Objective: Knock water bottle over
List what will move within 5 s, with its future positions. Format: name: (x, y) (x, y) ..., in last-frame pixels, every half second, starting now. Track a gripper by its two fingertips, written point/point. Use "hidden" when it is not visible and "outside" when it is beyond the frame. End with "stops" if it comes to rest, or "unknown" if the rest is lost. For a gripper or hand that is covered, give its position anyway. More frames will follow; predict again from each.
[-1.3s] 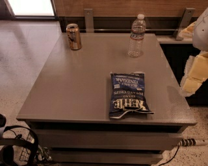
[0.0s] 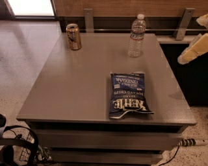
clear plastic water bottle: (137, 37) (137, 37) (137, 37) (137, 37) (137, 37) (137, 37) (137, 37) (136, 37) (136, 37) (137, 36) (141, 33)
robot gripper with yellow fingers: (180, 61)/(198, 20) (167, 50)/(186, 19) (154, 40)/(174, 18) (143, 39)/(162, 18) (135, 40)/(155, 21) (132, 41)/(151, 25) (131, 39)/(145, 29) (132, 37)/(140, 30) (132, 37)/(138, 31) (133, 36)/(138, 30) (137, 33)/(141, 27)

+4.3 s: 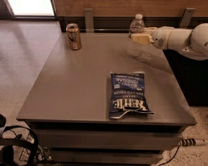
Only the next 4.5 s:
clear plastic water bottle: (136, 37) (140, 34) (144, 31) (146, 31) (144, 35) (141, 40) (139, 45) (138, 47) stops
robot gripper with yellow fingers: (132, 37)/(137, 31) (135, 34)/(140, 28) (139, 32)/(143, 25) (141, 32)/(144, 25) (138, 37)/(141, 30) (135, 42)/(138, 35) (132, 47)/(135, 39) (130, 50)/(133, 42) stops

